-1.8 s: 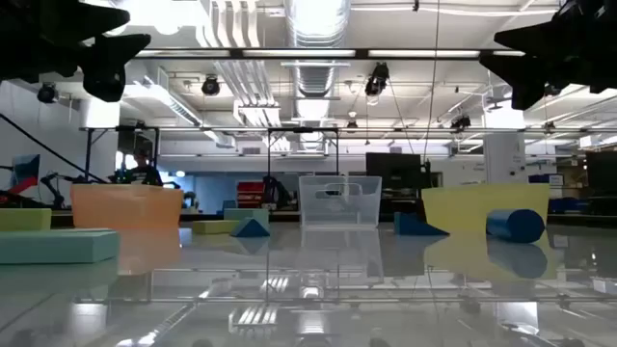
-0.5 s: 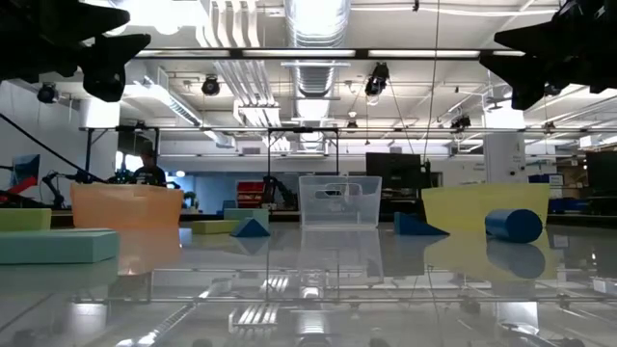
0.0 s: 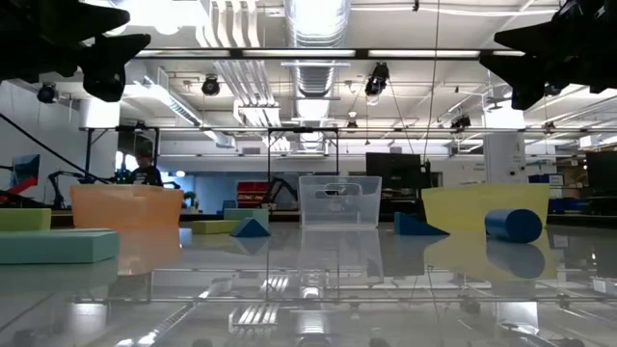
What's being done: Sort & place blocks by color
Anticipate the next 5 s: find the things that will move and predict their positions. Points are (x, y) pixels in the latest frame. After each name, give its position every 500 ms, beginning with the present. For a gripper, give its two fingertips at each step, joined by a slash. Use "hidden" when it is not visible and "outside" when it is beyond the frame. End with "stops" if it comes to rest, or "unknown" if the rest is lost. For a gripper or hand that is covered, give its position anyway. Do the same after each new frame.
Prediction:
robot's left gripper: (151, 51)/(135, 33) (151, 51)/(135, 33) (151, 32)/(136, 10) outside outside outside (236, 47)/(235, 28) (255, 145)/(247, 140) (250, 186)/(240, 185) (245, 191)/(233, 192) (249, 203)/(233, 206)
robot's right gripper: (489, 60)/(476, 77) (489, 59)/(476, 77) (486, 33)/(476, 62) (481, 41)/(478, 67) stops

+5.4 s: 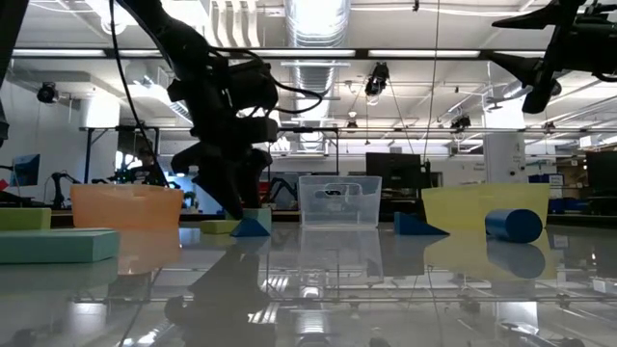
teal rectangular block: (249, 219) (248, 219) (254, 186) (272, 92) (317, 89) (333, 142) (329, 166) (326, 190) (323, 214) stops
robot's left gripper: (253, 212)/(238, 216) (250, 212)/(241, 214) (253, 176)/(247, 178) (272, 76)/(273, 73) (311, 94)/(319, 87) (322, 140)/(332, 136) (323, 169)/(333, 167) (323, 176)/(335, 175) (321, 172)/(336, 169) (334, 72)/(345, 62) outside
robot's right gripper: (481, 40)/(478, 66) (481, 40)/(478, 66) (481, 40)/(478, 66) (482, 46)/(481, 71) (488, 23)/(485, 50) outside/(493, 21) outside/(485, 20) outside/(484, 20) outside/(483, 21) (450, 9)/(452, 37) (446, 76)/(452, 96)

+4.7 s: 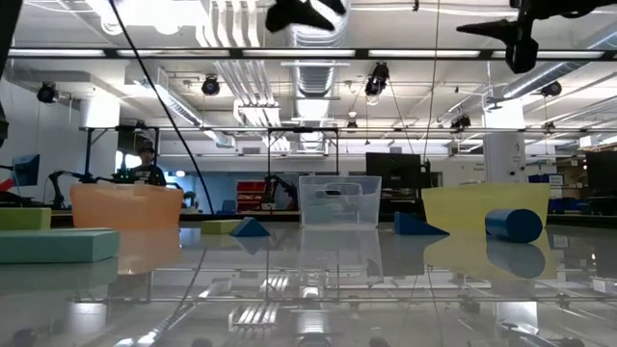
blue wedge block: (417, 226) (417, 226) (417, 226) (417, 226) (417, 226) (415, 226) (409, 177) (421, 133) (452, 144) hidden hidden
robot's left gripper: (329, 26)/(339, 13) outside outside outside outside outside outside outside outside (281, 5)/outside (281, 4)/outside
robot's right gripper: (440, 24)/(444, 52) (451, 111)/(453, 124) (429, 167)/(427, 173) (422, 203)/(419, 205) (409, 223)/(407, 222) (408, 232)/(407, 231) (399, 166)/(402, 171) (400, 97)/(410, 105) (442, 148)/(455, 151) (468, 183)/(481, 185) (461, 197)/(474, 199)

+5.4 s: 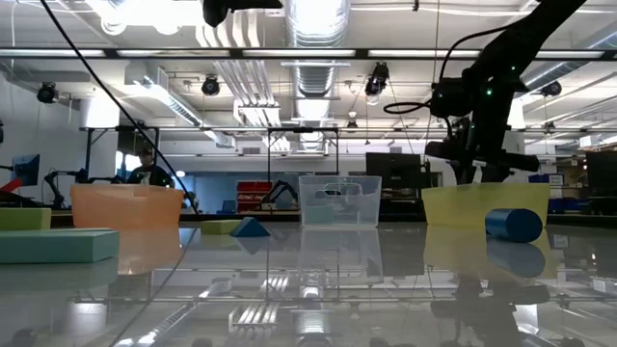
yellow-green flat block: (223, 227) (223, 227) (223, 227) (223, 227) (223, 227) (223, 227) (223, 227) (221, 190) (188, 183) (156, 176) (130, 173)
robot's left gripper: (280, 5)/outside (277, 15)/outside (233, 82)/(247, 68) (229, 125)/(245, 114) (223, 184)/(240, 180) (214, 216)/(231, 217) (217, 227)/(229, 228) (212, 188)/(224, 187) (187, 138)/(198, 136) (154, 146)/(165, 147) (121, 171)/(133, 174)
robot's right gripper: (461, 202)/(476, 204) (457, 192)/(476, 196) (445, 141)/(459, 147) (436, 104)/(447, 112) (437, 107)/(448, 114) stops

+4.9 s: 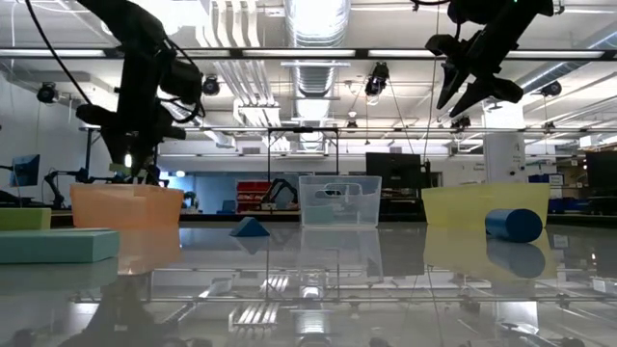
blue triangular block: (250, 228) (250, 228) (250, 228) (250, 228) (250, 228) (250, 228) (250, 228) (250, 228) (248, 228) (241, 228) (232, 228)
robot's left gripper: (119, 168)/(130, 171) (120, 193)/(133, 196) (120, 194)/(133, 198) (119, 191)/(138, 196) (150, 159)/(168, 158) (191, 111)/(206, 100) (230, 90)/(237, 72) (252, 156)/(253, 149) (251, 208)/(254, 211) (246, 225)/(248, 230) (237, 199)/(239, 201)
robot's right gripper: (439, 108)/(449, 115) (438, 108)/(449, 115) (438, 108)/(449, 115) (437, 106)/(447, 114) (425, 82)/(436, 93) (453, 58)/(466, 73) (521, 37)/(538, 53) (531, 36)/(548, 52) stops

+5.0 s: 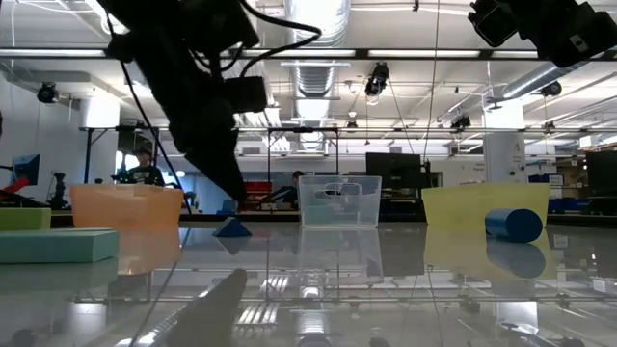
blue triangular block: (232, 228) (238, 228) (244, 227) (245, 227) (245, 227) (247, 222) (275, 133) (280, 34) hidden hidden hidden
robot's left gripper: (240, 198)/(242, 199) (226, 222)/(228, 224) (226, 222)/(228, 222) (233, 208)/(239, 205) (248, 218)/(258, 214) (246, 228)/(251, 227) (276, 136)/(281, 125) (282, 28)/(285, 9) outside outside outside
robot's right gripper: (530, 37)/(546, 54) (529, 38)/(546, 55) (521, 47)/(536, 63) (518, 50)/(533, 66) (516, 52)/(530, 68) (499, 51)/(510, 68) (426, 18)/(427, 37) outside outside outside outside

